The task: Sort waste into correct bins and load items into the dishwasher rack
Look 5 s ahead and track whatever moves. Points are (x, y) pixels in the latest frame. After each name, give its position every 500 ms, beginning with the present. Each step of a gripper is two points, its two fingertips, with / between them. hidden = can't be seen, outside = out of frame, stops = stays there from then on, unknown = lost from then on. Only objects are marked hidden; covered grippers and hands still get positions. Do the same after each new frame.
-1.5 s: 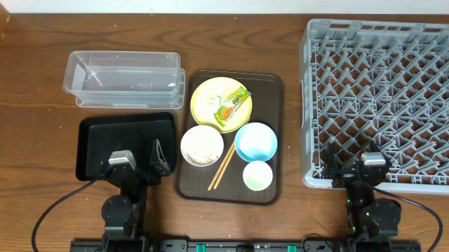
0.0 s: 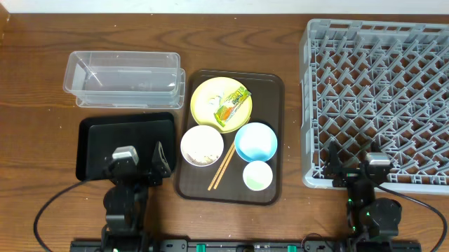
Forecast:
yellow-green snack wrapper: (232, 106) (232, 106) (232, 106) (232, 106) (232, 106) (232, 106) (227, 102) (208, 78) (183, 63) (154, 69) (158, 77)
robot's left gripper: (124, 149)/(158, 143) (127, 122)/(162, 116) (131, 118)/(166, 111) (137, 109)/(171, 103) (159, 69)/(193, 70) (201, 86)/(227, 92) (208, 100)/(216, 102) (200, 80)/(206, 82) (141, 64)/(148, 64) (127, 77)/(145, 75) (130, 69)/(152, 68)
robot's right gripper: (332, 143)/(371, 143) (342, 123)/(384, 125) (336, 112)/(376, 114) (333, 113)/(372, 115) stops

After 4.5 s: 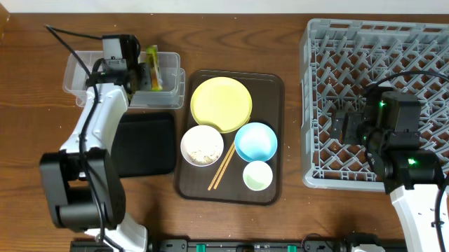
yellow-green snack wrapper: (154, 69) (158, 77) stops
pinkish white bowl: (202, 146) (202, 146) (202, 146) (202, 146) (202, 146) (202, 146) (202, 146) (202, 147) (200, 148) (172, 131) (157, 136)
leftover rice: (203, 153) (203, 153) (203, 153) (203, 153) (203, 153) (203, 153) (204, 153) (203, 154) (201, 155) (173, 139) (154, 146)
robot's left gripper: (127, 77)/(145, 75) (130, 69)/(152, 68) (191, 101)/(214, 108) (203, 129)/(225, 134) (208, 142)/(228, 146) (216, 152)/(233, 156) (221, 155)/(230, 158) (220, 159)/(221, 159) (220, 152)/(220, 152) (190, 126)/(190, 126) (165, 128)/(165, 128)
robot's right gripper: (333, 114)/(372, 115) (333, 114)/(372, 115) (333, 113)/(372, 115) (333, 114)/(372, 115) (332, 117)/(372, 118) (332, 122)/(371, 124) stops

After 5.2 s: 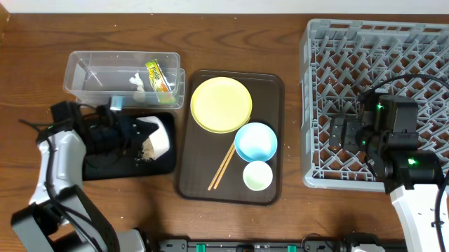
pinkish white bowl: (152, 138) (151, 133) (150, 128) (147, 124) (151, 124) (168, 133) (184, 141) (194, 146) hidden hidden hidden
pale green cup: (257, 176) (257, 176) (257, 176) (257, 176) (257, 176) (257, 176) (257, 176) (257, 176) (257, 176) (257, 176) (251, 152)
robot's left gripper: (157, 127)/(157, 127) (145, 118)/(145, 118) (144, 117)/(144, 116) (143, 115)/(143, 114) (143, 115)/(143, 114) (143, 114)/(143, 114) (188, 130)/(188, 130) (217, 148)/(218, 148) (211, 146)/(225, 148) (232, 156)/(246, 161) (244, 173)/(244, 173)

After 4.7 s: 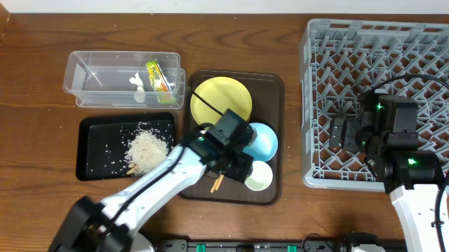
pale green cup: (257, 176) (247, 136) (251, 111) (267, 113) (271, 118) (274, 121) (284, 114) (330, 111) (374, 126) (371, 136) (369, 141)
robot's left gripper: (239, 169)/(251, 173) (242, 162)/(243, 162) (237, 94)/(237, 94) (259, 119)/(259, 119) (264, 125)/(265, 125) (264, 125)/(265, 125) (256, 124)/(263, 120) (211, 129)/(226, 126) (183, 125)/(201, 121) stops
robot's right gripper: (331, 123)/(371, 125) (332, 121)/(371, 123) (292, 124)/(318, 110) (277, 132)/(285, 108) (277, 135)/(278, 113) (277, 133)/(278, 117) (278, 125)/(284, 113) (332, 100)/(351, 99) (382, 130)/(405, 138) (362, 134)/(394, 146) (352, 115)/(386, 126)

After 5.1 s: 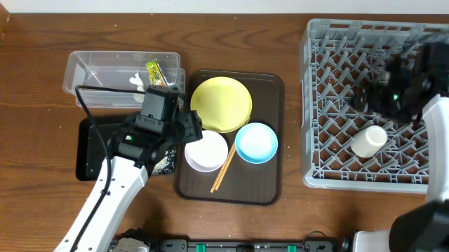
light blue bowl: (256, 143) (256, 143) (256, 143) (256, 143) (258, 144) (264, 127) (296, 66) (332, 13) hidden hidden hidden
robot's left gripper: (180, 126)/(200, 122) (171, 137)/(192, 133) stops
robot's right gripper: (347, 98)/(378, 106) (275, 108)/(300, 96) (261, 131)/(279, 124) (270, 135)/(276, 132) (272, 138)/(276, 137) (276, 139)/(276, 139) (326, 48)/(326, 48) (386, 10)/(386, 10) (370, 33)/(370, 33) (366, 35)/(366, 35) (355, 46)/(355, 46)

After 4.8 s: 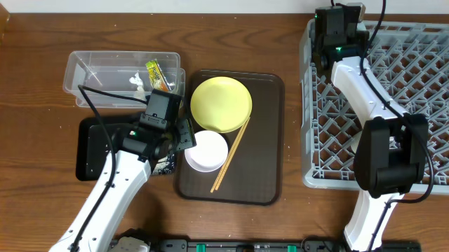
pinkish white bowl: (206, 151) (206, 151) (206, 151) (206, 151) (206, 151) (206, 152) (207, 152) (211, 158) (248, 80) hidden hidden
wooden chopstick: (233, 153) (233, 153) (233, 153) (233, 153) (233, 153) (233, 153) (233, 153) (243, 156) (257, 157) (270, 158) (272, 159)
robot's left gripper: (169, 138)/(190, 133) (169, 138)/(190, 133) (168, 138)/(189, 133) (129, 160)/(147, 145) stops
robot's right gripper: (363, 39)/(363, 39) (343, 62)/(347, 62) (313, 57)/(339, 58) (241, 108)/(259, 100) (221, 144)/(229, 139) (219, 147)/(225, 142) (224, 146)/(226, 144) (226, 148)/(226, 148) (277, 64)/(277, 64) (413, 17)/(413, 17) (420, 44)/(420, 44)

